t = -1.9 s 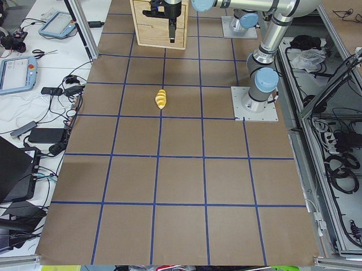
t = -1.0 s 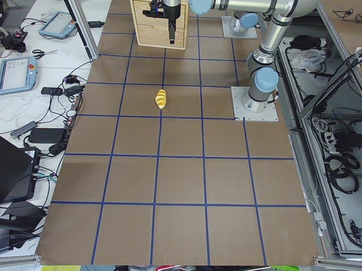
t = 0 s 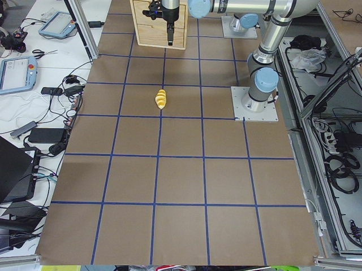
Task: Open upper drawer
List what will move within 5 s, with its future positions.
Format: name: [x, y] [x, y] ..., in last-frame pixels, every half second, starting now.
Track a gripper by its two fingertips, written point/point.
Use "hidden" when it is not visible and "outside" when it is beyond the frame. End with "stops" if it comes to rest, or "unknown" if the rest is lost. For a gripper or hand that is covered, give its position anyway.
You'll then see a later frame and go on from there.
black robot gripper: [170, 46]/[170, 43] [165, 41]/[165, 39] [165, 37]/[165, 34] [164, 32]/[164, 30] [164, 29]/[164, 27] [164, 30]/[164, 28] [163, 31]/[163, 29] [162, 32]/[162, 30] [162, 33]/[162, 31] [161, 34]/[161, 32] [160, 38]/[159, 36]

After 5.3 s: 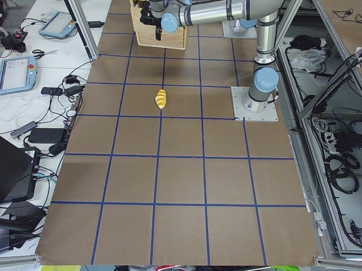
wooden upper drawer with black handle: [157, 18] [157, 19] [156, 20] [155, 22] [155, 23] stops
black robot gripper: [159, 41]/[158, 38] [158, 43]/[157, 40] [157, 45]/[156, 43] [157, 48]/[156, 46] [157, 51]/[156, 48] [157, 53]/[156, 50] [159, 53]/[157, 50] [160, 53]/[157, 50] [163, 49]/[161, 46] [168, 44]/[167, 41] [173, 39]/[173, 36]

